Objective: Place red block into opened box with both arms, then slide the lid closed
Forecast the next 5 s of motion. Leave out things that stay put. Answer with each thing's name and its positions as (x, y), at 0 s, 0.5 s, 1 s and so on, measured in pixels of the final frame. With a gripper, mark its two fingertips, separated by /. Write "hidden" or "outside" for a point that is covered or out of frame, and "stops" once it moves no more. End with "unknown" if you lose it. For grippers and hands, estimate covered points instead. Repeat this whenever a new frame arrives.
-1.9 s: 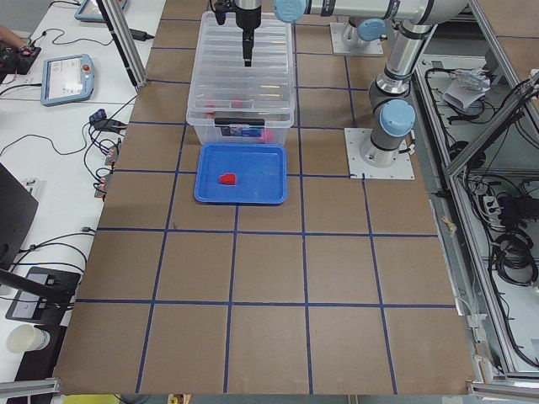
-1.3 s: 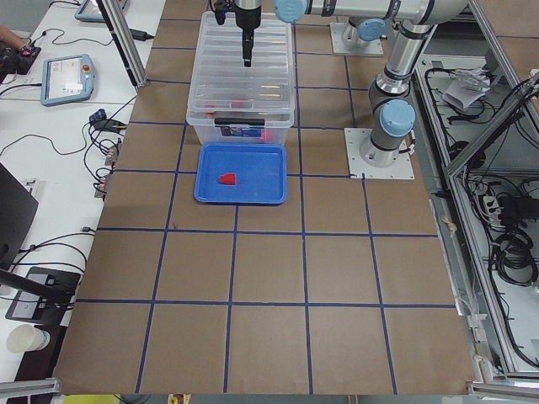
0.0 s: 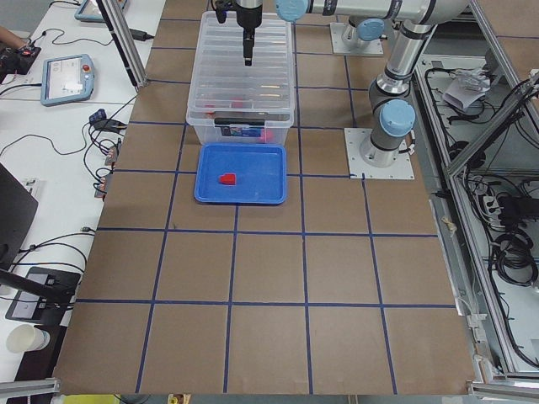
clear ribbed plastic lid: (243, 62) (243, 62) (243, 62) (244, 59) (244, 53) (245, 46) (246, 37) (247, 31) stops
robot's left gripper: (248, 66)/(250, 50) (248, 67)/(250, 51) (247, 68)/(249, 51) (247, 68)/(249, 51) (247, 67)/(249, 51) (247, 67)/(249, 51) (243, 83)/(244, 66) (235, 129)/(235, 108) (224, 163)/(227, 142) (218, 182)/(221, 161) (225, 186)/(228, 166)
robot's right gripper: (253, 5)/outside (255, 18)/(256, 7) (253, 19)/(254, 7) (248, 20)/(249, 7) (248, 16)/(250, 3) (251, 8)/outside outside outside outside outside outside

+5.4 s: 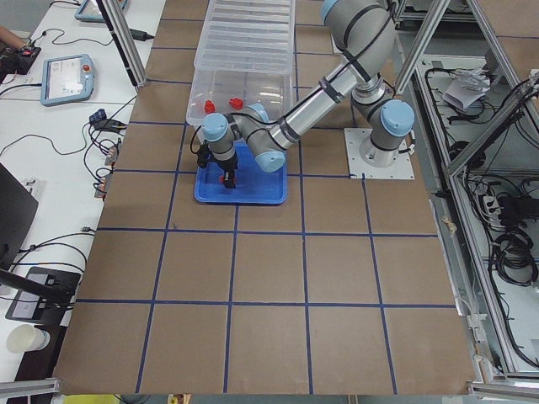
red block: (227, 179) (218, 171) (213, 154) (217, 113) (224, 97) (231, 106) (237, 114) hidden hidden hidden hidden
robot's left gripper: (233, 187)/(235, 169) (228, 183)/(229, 174) (213, 160)/(214, 152) (217, 109)/(218, 102) (233, 102)/(234, 96) (237, 112)/(237, 106) (243, 121)/(243, 115) (241, 123)/(241, 111) (231, 97)/(233, 80) (239, 67)/(241, 50) (246, 61)/(247, 44)

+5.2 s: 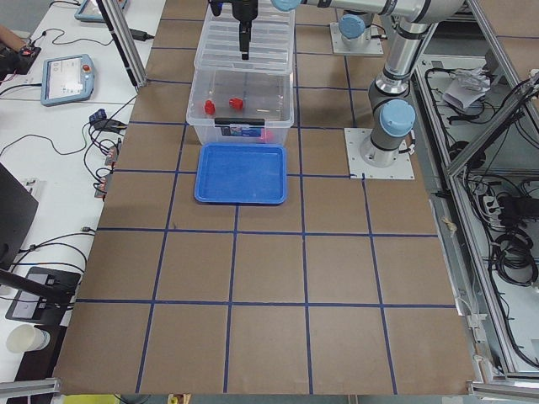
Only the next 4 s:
clear ribbed plastic lid: (248, 29) (247, 31) (246, 38) (244, 50) (243, 59) stops
robot's right gripper: outside outside outside (256, 7)/outside (256, 14)/(256, 2) (254, 7)/outside outside stops

